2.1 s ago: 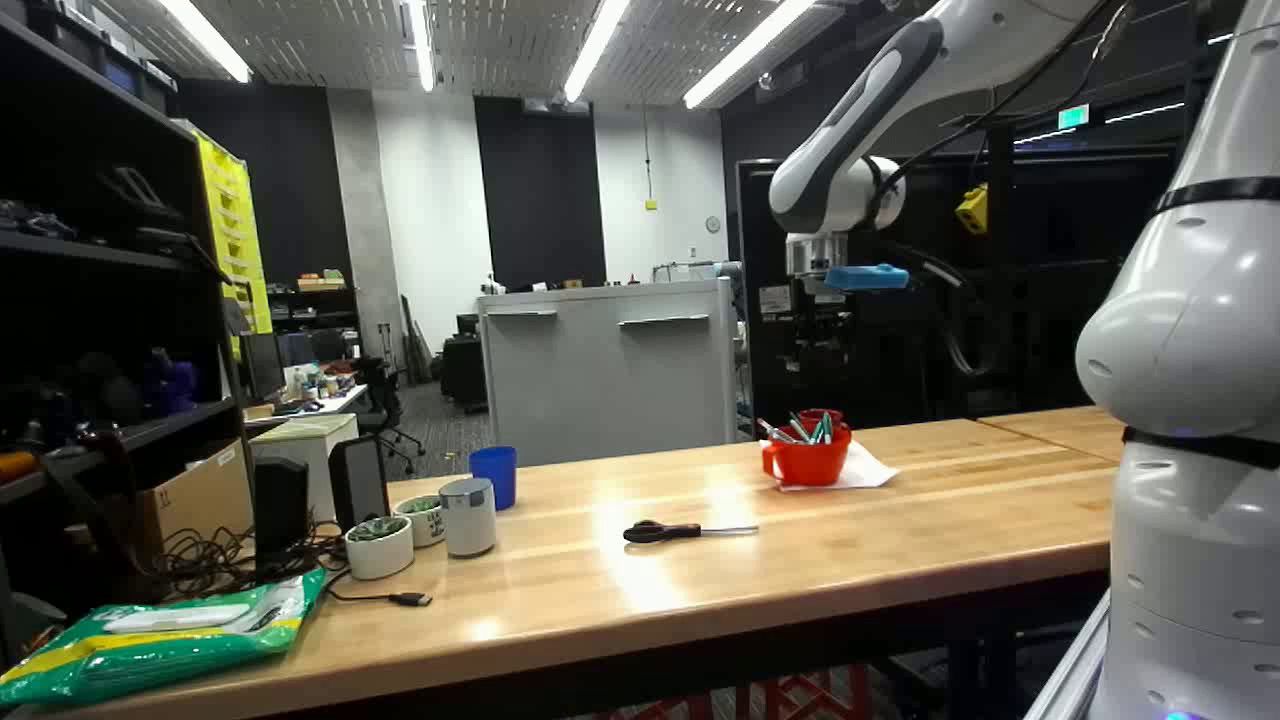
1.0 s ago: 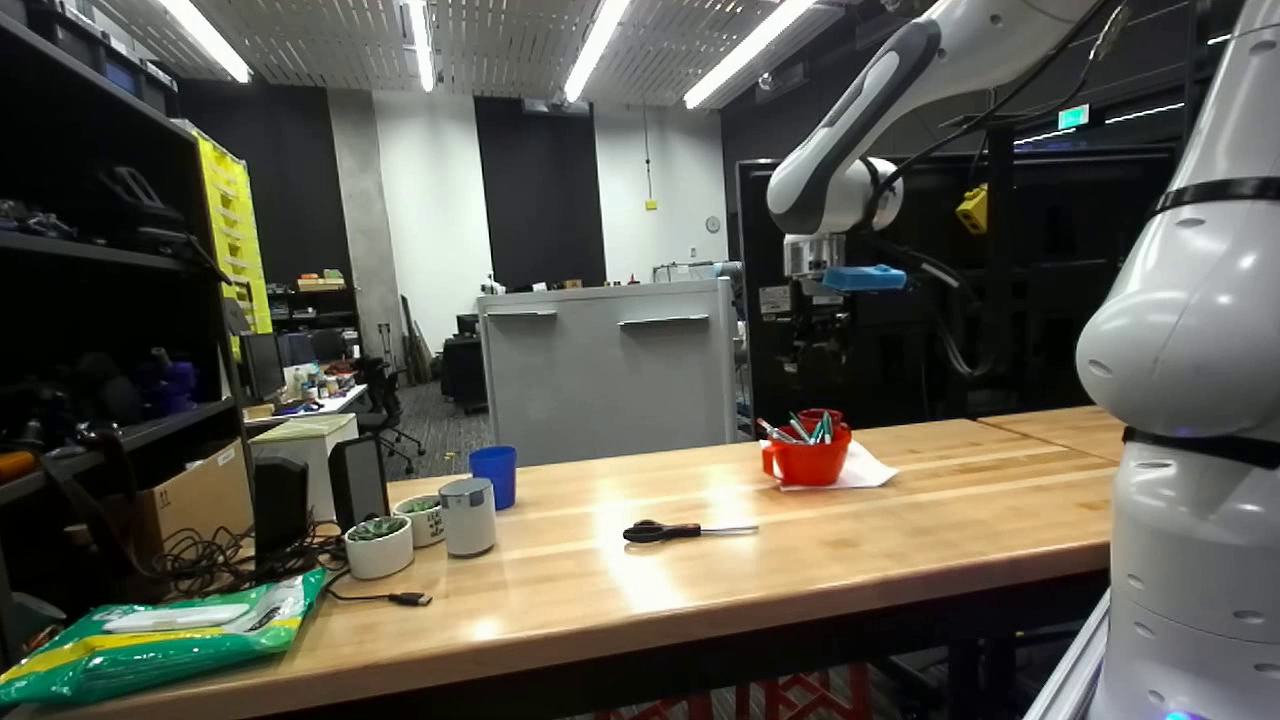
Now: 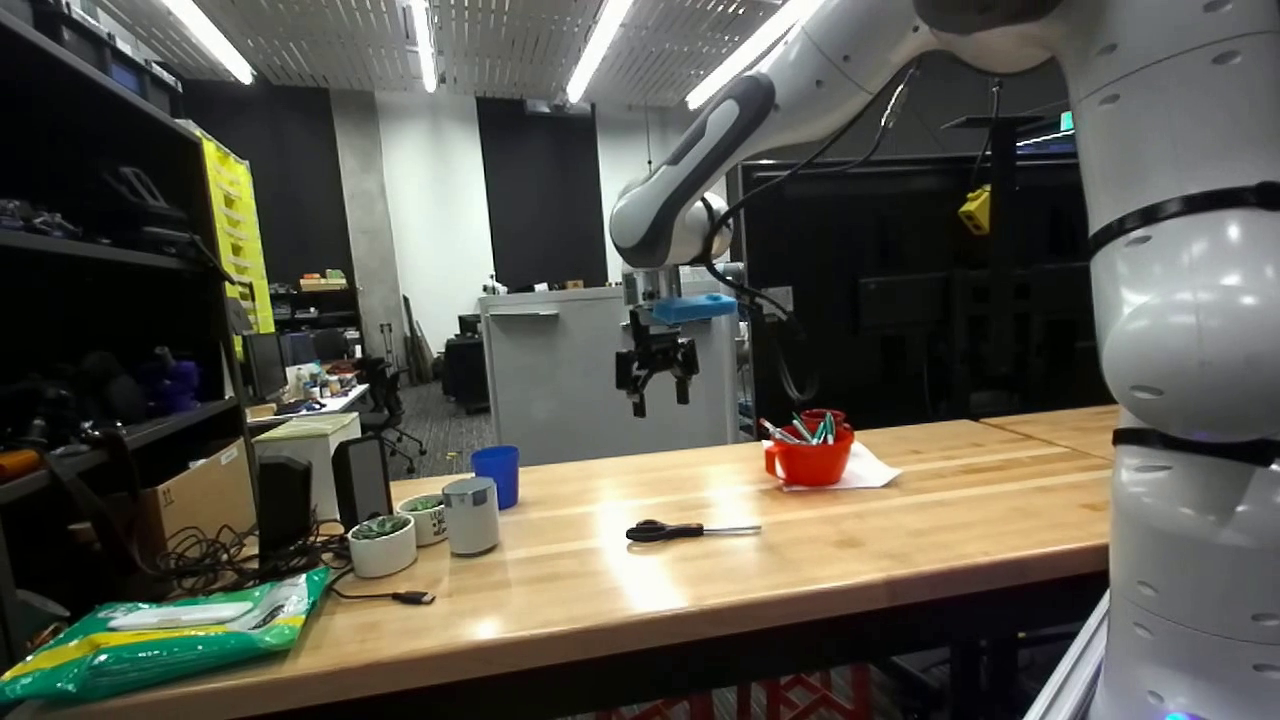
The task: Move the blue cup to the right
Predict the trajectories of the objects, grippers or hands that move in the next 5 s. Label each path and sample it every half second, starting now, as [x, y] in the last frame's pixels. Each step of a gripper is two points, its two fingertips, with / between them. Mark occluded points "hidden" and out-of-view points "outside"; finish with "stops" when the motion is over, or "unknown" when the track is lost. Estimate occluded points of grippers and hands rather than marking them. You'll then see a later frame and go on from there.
gripper: [681, 405]/[641, 417] [686, 406]/[646, 418] [643, 409]/[603, 421] [595, 419]/[563, 429] [579, 399]/[537, 408] [573, 399]/[531, 409] [562, 416]/[514, 423] [551, 438]/[500, 445] [553, 433]/[504, 439] [549, 447]/[501, 454] [538, 461]/[513, 464]

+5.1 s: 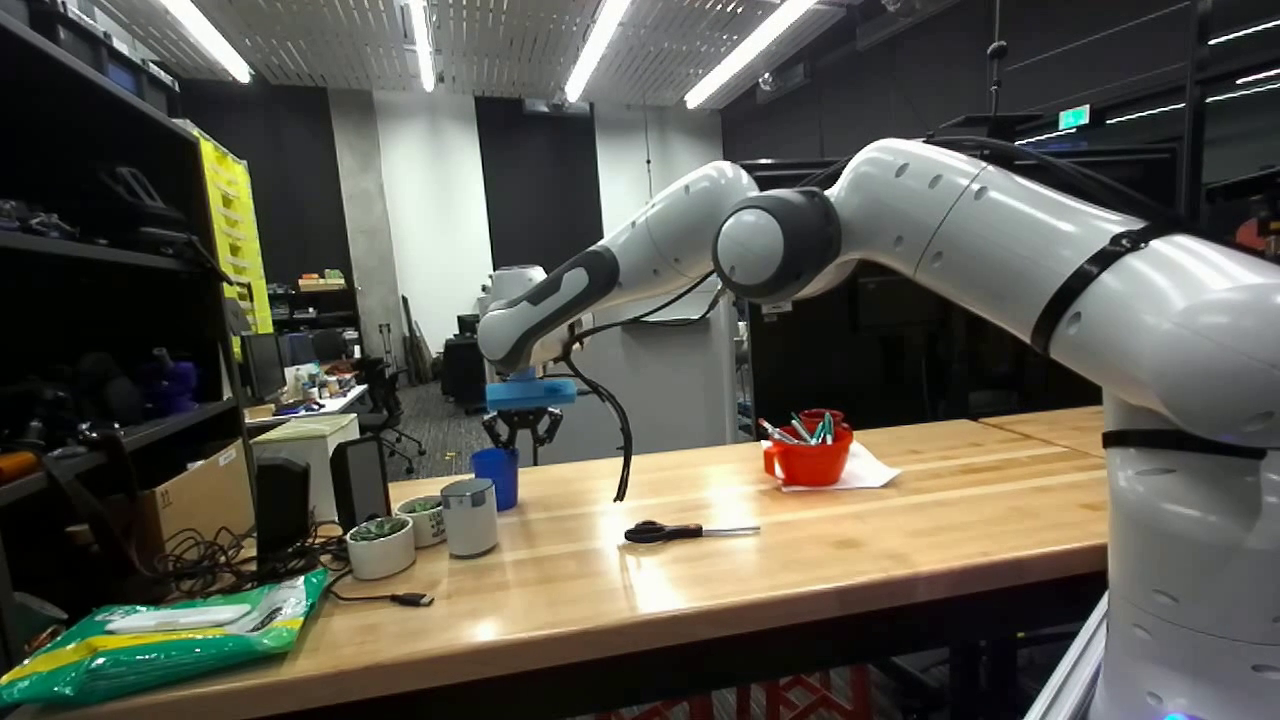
blue plastic cup: [494, 478] [505, 457] [514, 422] [563, 390] [598, 397] [633, 406] [645, 409] [690, 404] [770, 391] [833, 382] [846, 382]
gripper: [536, 461]/[515, 464] [522, 456]/[520, 457] [537, 409]/[535, 409] [584, 377]/[582, 377] [633, 387]/[631, 387] [663, 397]/[661, 397] [663, 397]/[660, 397] [706, 393]/[704, 393] [793, 377]/[790, 377] [861, 368]/[858, 368] [865, 368]/[863, 368]

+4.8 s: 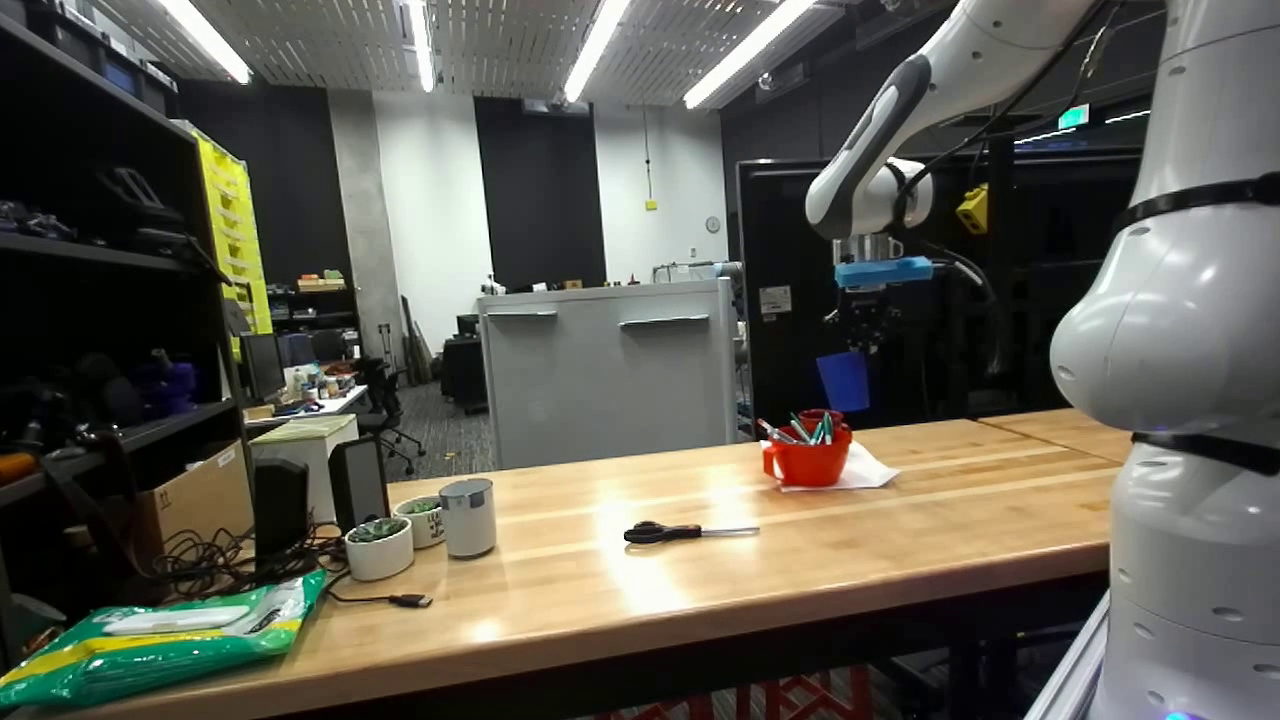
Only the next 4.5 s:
blue plastic cup: [844, 382] [852, 382] [916, 376] [950, 393] [960, 414] [967, 426] stops
gripper: [866, 368]/[863, 368] [873, 368]/[870, 368] [939, 364]/[937, 364] [978, 380]/[975, 380] [985, 403]/[982, 402] [993, 414]/[990, 414] [1003, 408]/[980, 408] [1013, 361]/[968, 369] [956, 309]/[915, 318] [874, 303]/[830, 308]

